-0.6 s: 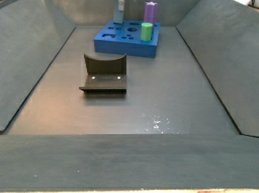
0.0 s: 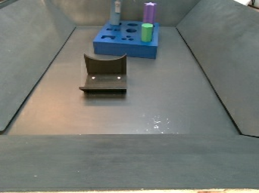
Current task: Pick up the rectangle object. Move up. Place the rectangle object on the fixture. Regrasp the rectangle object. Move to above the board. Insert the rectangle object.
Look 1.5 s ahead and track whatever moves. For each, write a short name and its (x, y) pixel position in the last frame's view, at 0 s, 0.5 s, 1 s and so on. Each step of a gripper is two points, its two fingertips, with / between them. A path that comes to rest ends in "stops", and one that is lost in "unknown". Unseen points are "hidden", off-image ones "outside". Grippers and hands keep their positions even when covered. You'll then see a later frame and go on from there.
light blue rectangular peg: (116, 12) (116, 13) (115, 22) (114, 23)
gripper: (118, 9)/(117, 12) (119, 10)/(117, 12) (118, 21)/(116, 24) (116, 22)/(114, 25)

